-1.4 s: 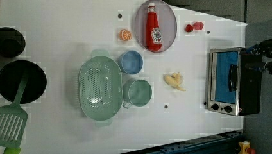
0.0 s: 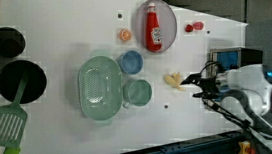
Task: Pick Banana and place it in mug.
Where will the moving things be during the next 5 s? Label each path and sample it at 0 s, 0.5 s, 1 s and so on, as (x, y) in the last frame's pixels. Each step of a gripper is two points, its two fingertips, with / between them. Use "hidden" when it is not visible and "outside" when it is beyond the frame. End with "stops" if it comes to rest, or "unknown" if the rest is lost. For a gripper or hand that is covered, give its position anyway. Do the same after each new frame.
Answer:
peeled toy banana: (174, 81) (174, 81) (174, 80) (179, 83) (202, 80) (231, 72) (186, 84) (152, 93) (145, 93) (138, 94) (138, 94)
robot gripper: (180, 84)/(193, 96) (172, 81)/(184, 91) (169, 80)/(177, 85) (175, 84)/(179, 85) (198, 81)/(202, 83) (227, 74)/(231, 76) (182, 85)/(186, 87) (149, 92)/(153, 96) (146, 90)/(155, 99) (143, 88)/(156, 103) (196, 74)/(204, 93)

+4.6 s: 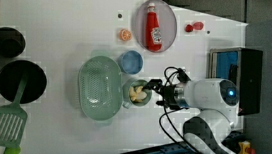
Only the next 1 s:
robot gripper: (143, 88)/(156, 103) (203, 72)/(211, 92) outside

